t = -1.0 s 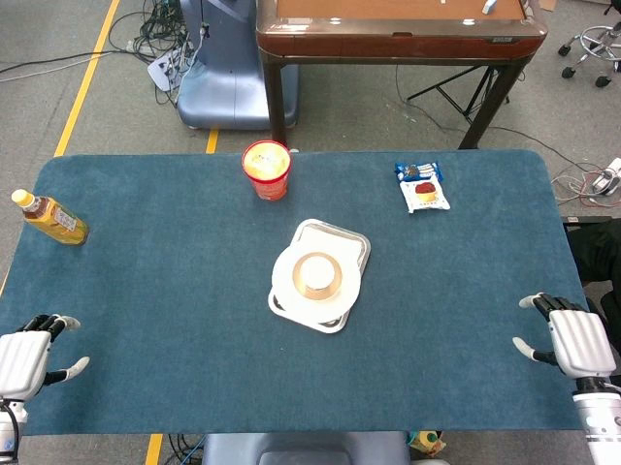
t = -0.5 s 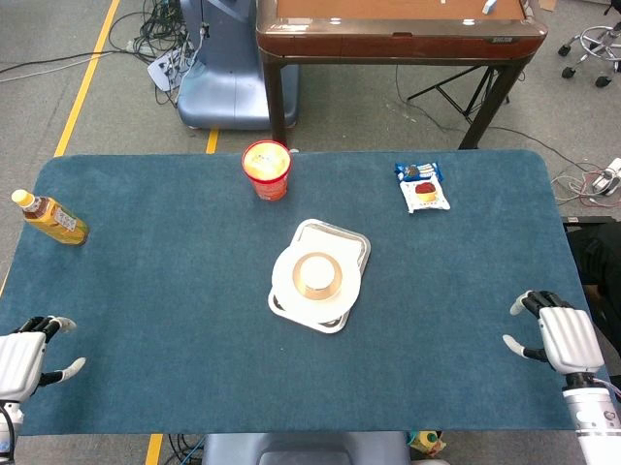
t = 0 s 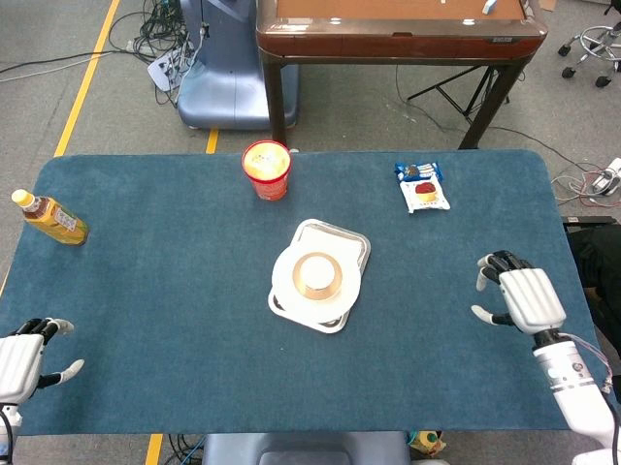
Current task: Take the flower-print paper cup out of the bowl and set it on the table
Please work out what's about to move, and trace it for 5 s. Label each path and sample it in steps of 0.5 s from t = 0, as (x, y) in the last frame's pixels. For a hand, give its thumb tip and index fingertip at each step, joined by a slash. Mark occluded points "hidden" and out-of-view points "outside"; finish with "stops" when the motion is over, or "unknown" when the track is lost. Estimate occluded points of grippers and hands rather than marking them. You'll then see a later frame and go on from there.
left hand: (82, 361)/(73, 329) (74, 360)/(62, 329) (70, 360)/(57, 330) (70, 360)/(57, 330) (68, 359)/(55, 329) (66, 359)/(53, 329) stops
right hand: (473, 307)/(479, 289) (419, 283)/(425, 269) (370, 279)/(373, 265) (356, 284)/(353, 269) (342, 286)/(333, 267) (333, 286)/(323, 268) (330, 286)/(322, 270) (329, 285)/(322, 271) (328, 282)/(322, 271) (327, 278)/(321, 269) (324, 277)/(316, 266)

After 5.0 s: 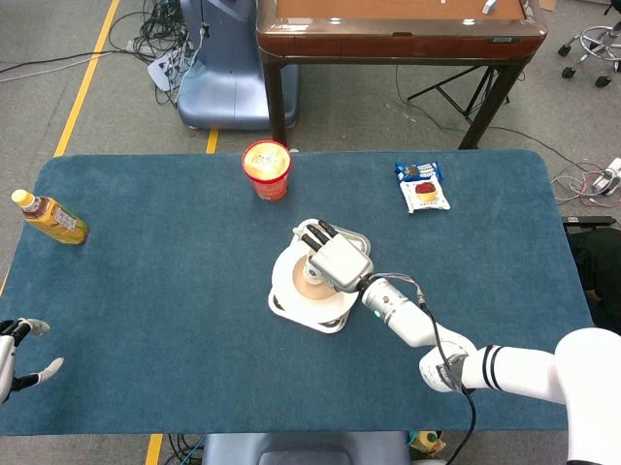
flower-print paper cup: (318, 264) (308, 268) (294, 293) (301, 317) (311, 334) (315, 344) (320, 343) stops
right hand: (324, 277)/(316, 266) (312, 284)/(303, 271) (299, 306)/(288, 294) (307, 328)/(296, 319) (315, 343)/(303, 337) (319, 352)/(307, 346) (323, 352)/(312, 344) (327, 352)/(314, 342) (339, 352)/(319, 335) (371, 340)/(348, 313) (423, 328)/(413, 300)

